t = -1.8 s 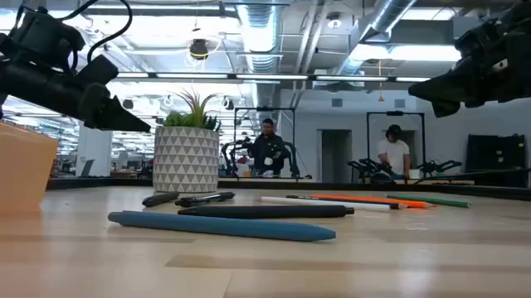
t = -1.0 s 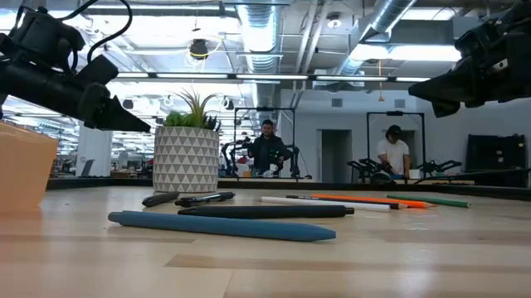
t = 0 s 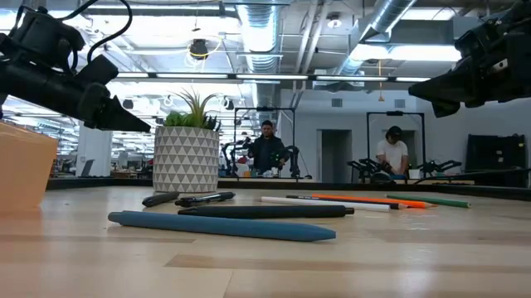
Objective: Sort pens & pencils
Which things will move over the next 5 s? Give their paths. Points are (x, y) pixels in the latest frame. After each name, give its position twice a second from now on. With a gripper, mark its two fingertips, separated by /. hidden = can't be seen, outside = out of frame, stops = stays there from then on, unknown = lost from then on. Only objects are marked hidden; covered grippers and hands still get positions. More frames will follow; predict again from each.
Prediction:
robot's left gripper: (148, 131)/(148, 131) (148, 131)/(148, 131) (148, 131)/(148, 131) (148, 131)/(148, 131) (148, 131)/(148, 131) (148, 131)/(148, 131) (151, 124)/(151, 124) (151, 124)/(151, 124) (159, 93)/(159, 93) (162, 81)/(162, 80) (174, 92)/(174, 91)
robot's right gripper: (412, 90)/(409, 93) (412, 90)/(409, 92) (412, 90)/(409, 92) (412, 90)/(409, 93) (412, 90)/(409, 93) (412, 91)/(409, 93) (411, 87)/(408, 89) (411, 86)/(408, 88) (401, 80)/(401, 83) (390, 79)/(392, 81) (368, 120)/(371, 121)

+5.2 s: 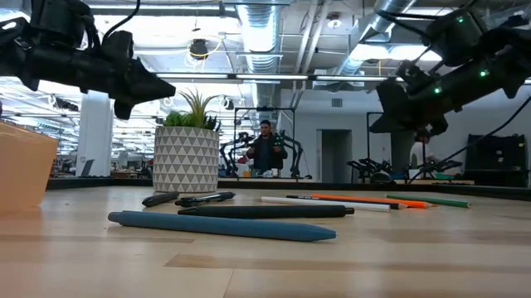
robot's left gripper: (175, 91)/(175, 90) (176, 108)/(176, 106) (176, 126)/(177, 124) (179, 132)/(180, 131) (179, 133)/(179, 132) (177, 137)/(178, 135) (175, 139)/(176, 138) (174, 143)/(175, 141) stops
robot's right gripper: (371, 130)/(374, 130) (384, 143)/(388, 143) (398, 156)/(401, 157) (406, 162)/(409, 163) (413, 158)/(417, 160) (415, 188)/(420, 189) (411, 185)/(415, 186) (409, 187)/(415, 188) (401, 187)/(410, 189) stops

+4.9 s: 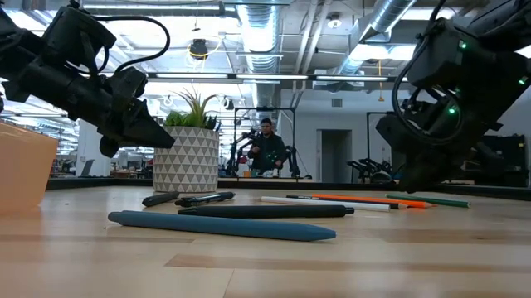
green pencil: (428, 201) (428, 201) (426, 199) (426, 199) (426, 199) (426, 199) (425, 199) (424, 199) (397, 174) (373, 138) (365, 112)
robot's left gripper: (173, 144)/(174, 143) (173, 144)/(174, 143) (172, 146)/(173, 144) (171, 147)/(172, 146) (171, 147)/(172, 146) (171, 148)/(172, 146) (171, 148)/(172, 146) (171, 148)/(172, 146) (171, 148)/(172, 146) (166, 155)/(167, 154) (178, 135)/(179, 133)
robot's right gripper: (400, 188)/(408, 190) (405, 190)/(414, 192) (407, 201)/(416, 201) (408, 200)/(417, 200) (407, 202)/(415, 201) (407, 201)/(415, 201) (409, 201)/(413, 201) (407, 200)/(412, 200) (387, 178)/(391, 177) (355, 130)/(359, 129) (368, 91)/(372, 90)

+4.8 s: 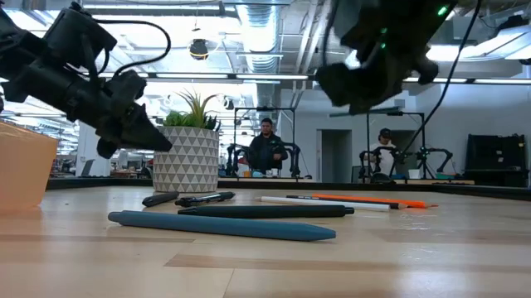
robot's left gripper: (172, 146)/(173, 145) (179, 132)/(180, 130) (187, 108)/(188, 106) stops
robot's right gripper: (354, 111)/(358, 109) (416, 60)/(419, 60) outside outside outside outside outside outside outside outside outside

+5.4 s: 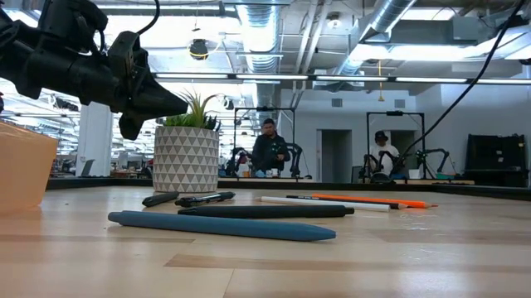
robot's left gripper: (187, 108)/(188, 106) (187, 108)/(188, 106) (187, 110)/(187, 108) (187, 107)/(187, 105) (194, 93)/(194, 91) (196, 103)/(196, 101) (196, 102)/(196, 101) (195, 106)/(195, 105) (193, 112)/(193, 111) stops
robot's right gripper: outside outside outside (457, 94)/(465, 94) (406, 98)/(414, 95) (393, 131)/(401, 132) (388, 129)/(394, 133) (369, 117)/(369, 124) (373, 159)/(377, 165) (368, 171)/(373, 175) (367, 167)/(373, 171)

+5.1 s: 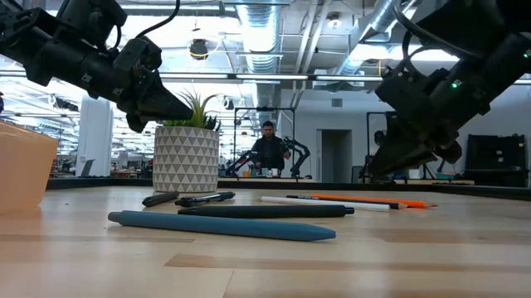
robot's right gripper: (369, 170)/(375, 173) (379, 174)/(385, 176) (374, 197)/(381, 198) (375, 202)/(382, 203) (375, 204)/(382, 205) stops

